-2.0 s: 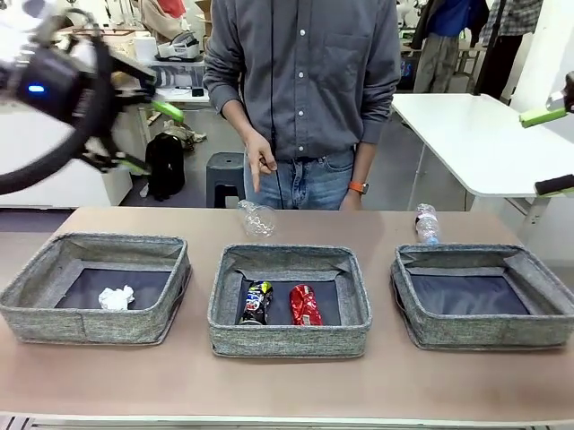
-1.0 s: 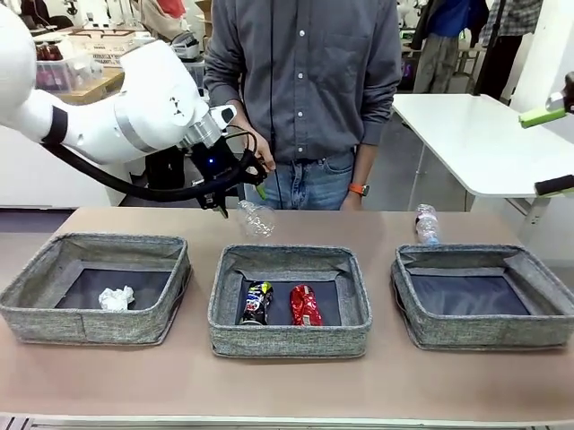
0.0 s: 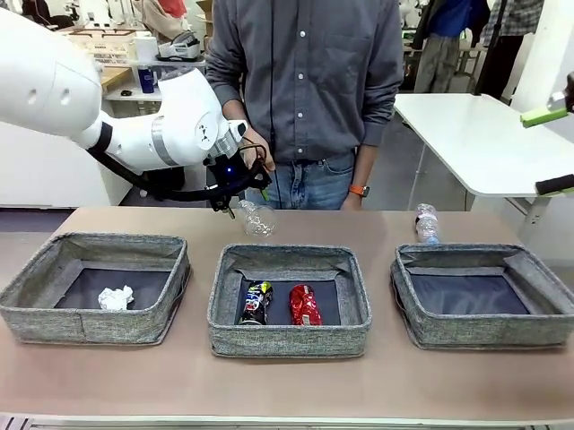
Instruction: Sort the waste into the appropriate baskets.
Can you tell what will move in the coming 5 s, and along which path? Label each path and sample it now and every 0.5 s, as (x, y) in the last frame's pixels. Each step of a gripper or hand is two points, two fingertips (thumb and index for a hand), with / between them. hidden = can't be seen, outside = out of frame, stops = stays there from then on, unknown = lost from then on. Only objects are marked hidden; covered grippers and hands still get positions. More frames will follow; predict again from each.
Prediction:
clear crushed plastic cup: (257, 219) (255, 219) (250, 221) (255, 221) (253, 225) (247, 210) (237, 189) (223, 192) (234, 189) (293, 159) (317, 97)
hand on the left: (274, 169)/(257, 191) (274, 170)/(257, 192) (273, 171)/(257, 193) (274, 171)/(257, 193) (274, 170)/(257, 193) (259, 173)/(245, 195) (248, 181)/(236, 202) outside outside (240, 213)/(231, 226) (256, 214)/(248, 229)
hand on the right: (340, 217)/(346, 230) (341, 217)/(347, 230) (340, 217)/(346, 230) (341, 217)/(347, 230) (341, 217)/(347, 230) (335, 216)/(341, 230) (330, 216)/(336, 229) (328, 215)/(335, 228) (330, 217)/(337, 230) (339, 217)/(345, 230) (355, 216)/(361, 230)
robot's left gripper: (266, 201)/(235, 216) (266, 206)/(236, 221) (256, 220)/(246, 225) (253, 220)/(252, 221) (251, 221)/(250, 221) (248, 216)/(248, 216) (234, 174)/(234, 174) (224, 180)/(224, 180) (223, 181)/(223, 181) (313, 140)/(313, 140) (325, 86)/(325, 86)

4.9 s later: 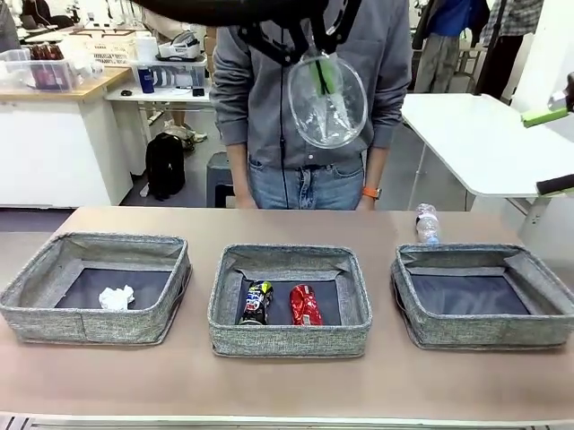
clear crushed plastic cup: (326, 99) (282, 90) (282, 91) (283, 91) (283, 91) (283, 91) (283, 91) (291, 99) (332, 137) (374, 175) (416, 214)
hand on the left: (256, 214)/(248, 228) (260, 215)/(251, 229) (252, 214)/(242, 229) (244, 214)/(235, 228) (240, 214)/(232, 228) stops
hand on the right: (354, 216)/(361, 229) (357, 218)/(362, 231) (352, 218)/(358, 231) (347, 217)/(353, 230) (345, 198)/(351, 204) (373, 180)/(387, 189) (404, 202)/(447, 223) stops
robot's left gripper: (333, 90)/(333, 90) (290, 83)/(290, 83) (288, 85)/(288, 85) (289, 85)/(289, 85) (288, 85)/(288, 85) (289, 85)/(289, 85) (289, 85)/(289, 85) (289, 85)/(289, 85) (359, 116)/(359, 116) (437, 170)/(437, 170) (468, 235)/(468, 235)
robot's right gripper: (535, 189)/(521, 124) (535, 189)/(521, 124) (535, 189)/(521, 124) (535, 189)/(521, 124) (535, 189)/(521, 124) (535, 189)/(521, 124) (535, 189)/(521, 124) (535, 189)/(521, 124) outside outside outside

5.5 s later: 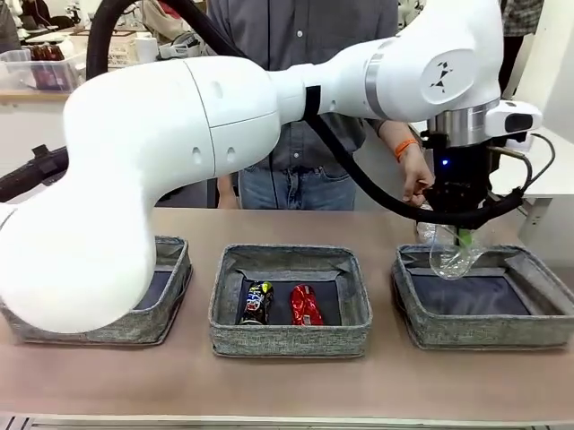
clear crushed plastic cup: (457, 252) (473, 275) (504, 295) (521, 302) stops
hand on the left: (239, 214)/(230, 228) (238, 213)/(228, 228) (236, 213)/(226, 228) (229, 213)/(220, 227) (217, 212)/(208, 227) (218, 212)/(208, 227) (228, 213)/(219, 228) (235, 213)/(227, 228) (243, 213)/(235, 228) stops
hand on the right: (405, 200)/(444, 223) (405, 198)/(441, 222) (398, 194)/(424, 211) (335, 195)/(344, 202) (326, 214)/(332, 227) (323, 215)/(329, 228) (335, 215)/(341, 228) (341, 215)/(346, 228) (346, 214)/(351, 227) (349, 211)/(352, 223) (348, 206)/(348, 216)
robot's left gripper: (468, 244)/(468, 244) (494, 242)/(455, 230) (500, 238)/(458, 228) (493, 211)/(440, 203) (383, 170)/(332, 163) (309, 155)/(254, 147) (244, 143)/(184, 157) (195, 139)/(155, 190) (171, 100)/(158, 172) stops
robot's right gripper: outside outside outside outside outside (564, 217)/(553, 156) (488, 204)/(486, 142) (396, 190)/(394, 131) (377, 166)/(377, 104) stops

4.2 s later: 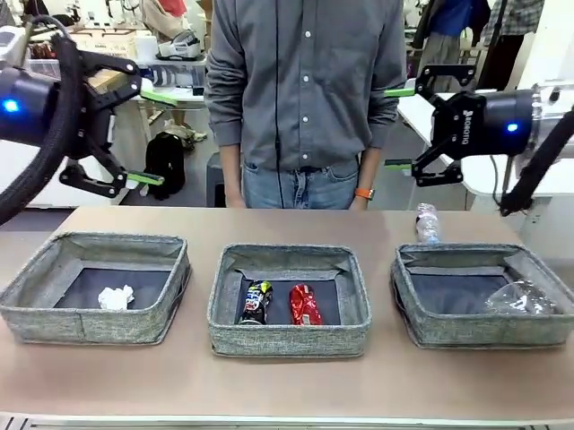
hand on the right: (349, 214)/(353, 227) (349, 209)/(350, 220) (348, 204)/(347, 213) (359, 197)/(367, 208) (382, 190)/(412, 208) (381, 189)/(413, 206) (381, 186)/(413, 204) stops
robot's right gripper: (384, 161)/(385, 99) (377, 169)/(375, 107) (377, 169)/(375, 107) (377, 169)/(375, 107) (377, 169)/(375, 107) (391, 187)/(377, 135) (459, 170)/(422, 148) (469, 157)/(429, 141) (496, 189)/(454, 178) (479, 204)/(441, 194) (463, 226)/(429, 217)

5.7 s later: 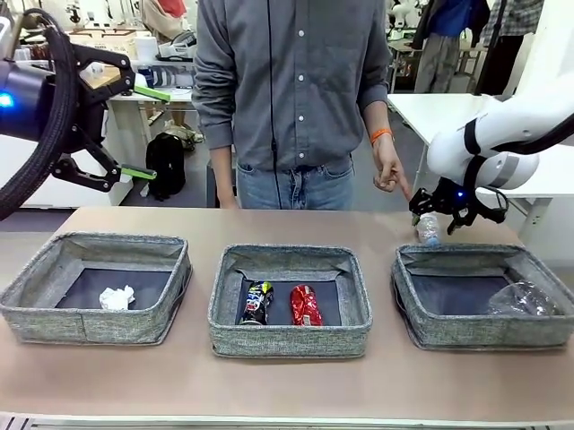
plastic bottle with blue cap: (428, 225) (427, 225) (426, 225) (426, 224) (432, 215) (438, 204) (418, 186) (358, 157) (313, 123) (283, 90) (279, 76)
hand on the left: (239, 214)/(231, 228) (241, 214)/(232, 228) (240, 214)/(232, 228) (239, 214)/(231, 228) (232, 214)/(223, 228) (223, 213)/(214, 228) (219, 213)/(210, 228) (221, 213)/(212, 228) (230, 214)/(221, 228) (241, 214)/(232, 228) (242, 214)/(233, 228)
hand on the right: (382, 185)/(413, 203) (381, 185)/(410, 203) (380, 183)/(409, 202) (378, 181)/(408, 200) (361, 192)/(382, 209) (338, 206)/(350, 221) (325, 215)/(332, 228) (327, 215)/(333, 228) (332, 215)/(338, 228) (338, 215)/(344, 229) (340, 216)/(346, 229)
robot's right gripper: (447, 232)/(415, 222) (436, 231)/(415, 225) (431, 232)/(417, 228) (429, 229)/(422, 227) (443, 201)/(435, 198) (450, 182)/(439, 180) (449, 194)/(438, 192) (402, 163)/(389, 161) (306, 136)/(293, 133) (292, 99)/(278, 97) (291, 90)/(277, 88)

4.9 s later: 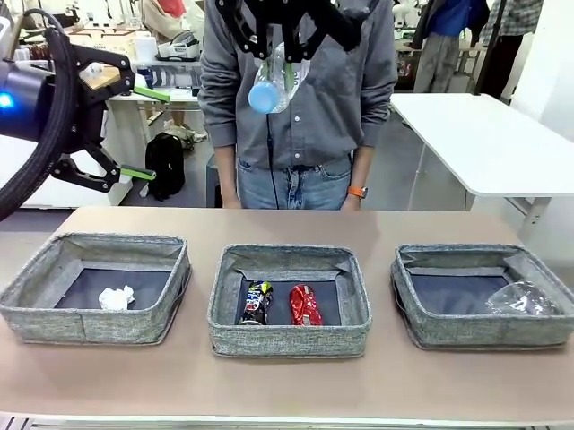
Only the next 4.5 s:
plastic bottle with blue cap: (279, 77) (281, 74) (282, 70) (283, 68) (283, 67) (283, 67) (283, 67) (304, 74) (398, 105) (526, 146)
hand on the right: (340, 216)/(346, 229) (340, 216)/(347, 229) (341, 216)/(347, 229) (338, 214)/(345, 225) (332, 209)/(339, 216) (361, 191)/(371, 207) (391, 197)/(427, 216) (395, 198)/(433, 218) stops
robot's right gripper: (292, 89)/(278, 87) (293, 90)/(279, 88) (299, 73)/(284, 71) (296, 80)/(281, 78) (296, 80)/(281, 77) (296, 80)/(281, 77) (296, 80)/(281, 77) (300, 85)/(286, 83) (410, 109)/(395, 107) (548, 177)/(532, 174)

